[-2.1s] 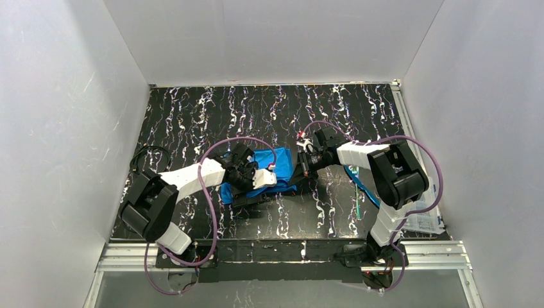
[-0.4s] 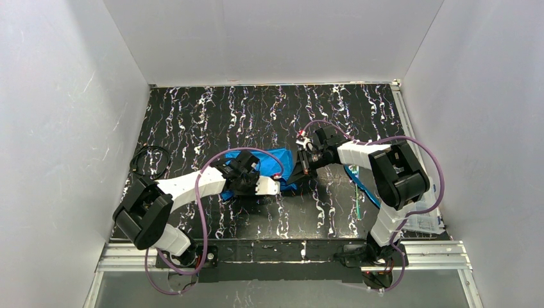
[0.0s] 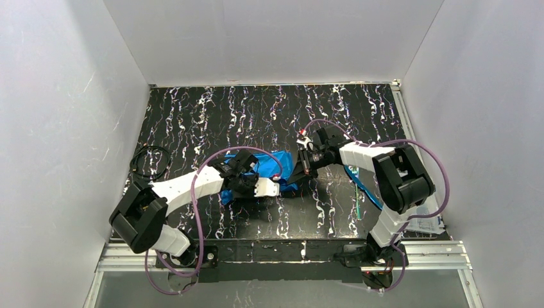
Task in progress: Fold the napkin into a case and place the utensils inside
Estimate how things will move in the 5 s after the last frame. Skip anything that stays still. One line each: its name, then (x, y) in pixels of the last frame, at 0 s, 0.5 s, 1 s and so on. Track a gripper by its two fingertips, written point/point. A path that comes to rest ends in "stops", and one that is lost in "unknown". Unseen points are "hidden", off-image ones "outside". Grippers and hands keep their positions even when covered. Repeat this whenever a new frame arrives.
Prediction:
left gripper: (256, 203)/(254, 197) (256, 192)/(252, 187) (259, 180)/(254, 175) (260, 178)/(255, 173) (260, 177)/(255, 172) (258, 176)/(254, 171) (258, 193)/(254, 188) (258, 193)/(254, 187) (253, 180)/(249, 175) (247, 173)/(243, 169) (239, 171)/(236, 166)
right gripper: (286, 183)/(290, 185) (285, 180)/(288, 182) (283, 166)/(289, 169) (283, 175)/(288, 177) (282, 184)/(287, 186) stops

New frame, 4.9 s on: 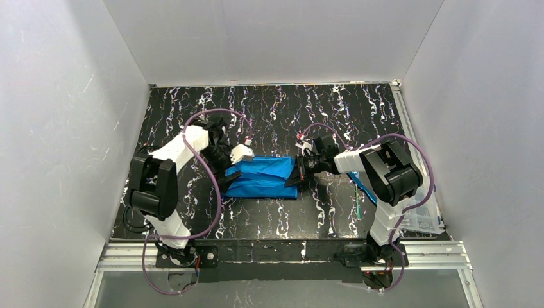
left gripper: (241, 174)/(238, 170) (224, 164)/(223, 157) (226, 191)/(224, 185) (238, 188)/(235, 184) (240, 185)/(237, 181) (239, 186)/(235, 182) (236, 187)/(233, 183) (234, 180)/(232, 176) (232, 175)/(232, 171) (232, 171)/(233, 167) (231, 169)/(233, 164)
right gripper: (284, 185)/(288, 186) (284, 185)/(288, 186) (284, 185)/(288, 186) (284, 185)/(288, 186) (284, 185)/(288, 186) (284, 185)/(288, 186) (284, 185)/(288, 186) (284, 185)/(288, 186) (285, 185)/(290, 186) (287, 185)/(292, 186) (286, 170)/(289, 173)

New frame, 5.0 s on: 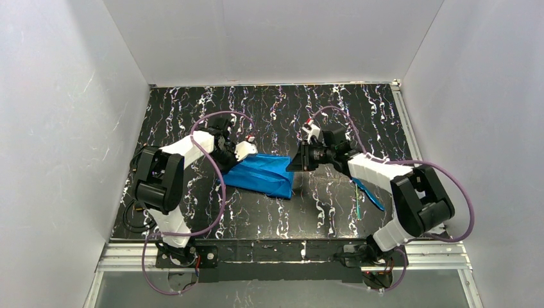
blue cloth napkin: (259, 174) (260, 174) (261, 173) (260, 172) (260, 172) (260, 172) (261, 171) (263, 172) (265, 171) stops
left gripper: (231, 168)/(233, 164) (232, 166)/(234, 161) (233, 164)/(235, 158) (232, 161)/(235, 156) (233, 160)/(236, 156) (235, 161)/(238, 156) (239, 165)/(243, 156) (242, 173)/(251, 158) (239, 174)/(246, 159) (232, 167)/(237, 155) (227, 162)/(231, 152)
right gripper: (286, 168)/(289, 171) (268, 168)/(271, 171) (253, 167)/(257, 169) (250, 165)/(254, 167) (252, 168)/(256, 171) (252, 175)/(257, 177) (252, 184)/(257, 185) (252, 184)/(257, 185) (252, 184)/(257, 185) (253, 183)/(257, 185) (253, 171)/(257, 174)

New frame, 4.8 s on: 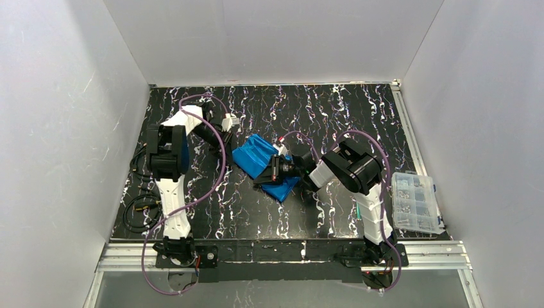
blue cloth napkin: (268, 168) (268, 168) (270, 168) (272, 171) (266, 176) (257, 174) (257, 174) (260, 173) (264, 176) (268, 183) (266, 190)
left gripper: (229, 163)/(232, 152) (225, 162)/(230, 151) (231, 159)/(236, 148) (243, 151)/(248, 142) (255, 145)/(262, 138) (262, 145)/(268, 138) (256, 141)/(260, 135) (233, 178)/(241, 163) (228, 185)/(240, 170) (228, 183)/(239, 174) (224, 202)/(228, 194)
right gripper: (253, 182)/(258, 185) (259, 156)/(263, 159) (294, 156)/(299, 160) (296, 183)/(302, 188) (281, 199)/(288, 205) (263, 200)/(272, 205) (279, 162)/(284, 166) (272, 148)/(278, 150) (276, 157)/(282, 159) (287, 171)/(292, 174) (286, 176)/(291, 179)

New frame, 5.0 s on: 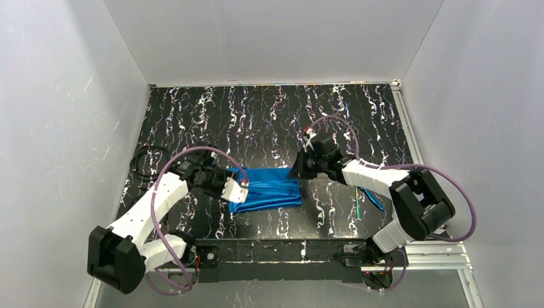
left gripper: (224, 202)/(228, 193) (229, 209)/(233, 202) (233, 211)/(236, 204) (234, 212)/(238, 205) (235, 203)/(240, 195) (234, 200)/(239, 192) (232, 200)/(237, 192) (231, 201)/(236, 193) (230, 202)/(235, 194) (229, 200)/(234, 192) (227, 199)/(232, 191)
right gripper: (287, 176)/(292, 179) (259, 174)/(264, 176) (253, 183)/(259, 185) (253, 189)/(259, 190) (260, 188)/(270, 195) (259, 200)/(267, 207) (254, 215)/(260, 221) (253, 220)/(258, 227) (251, 224)/(256, 232) (250, 219)/(257, 229) (249, 214)/(259, 225)

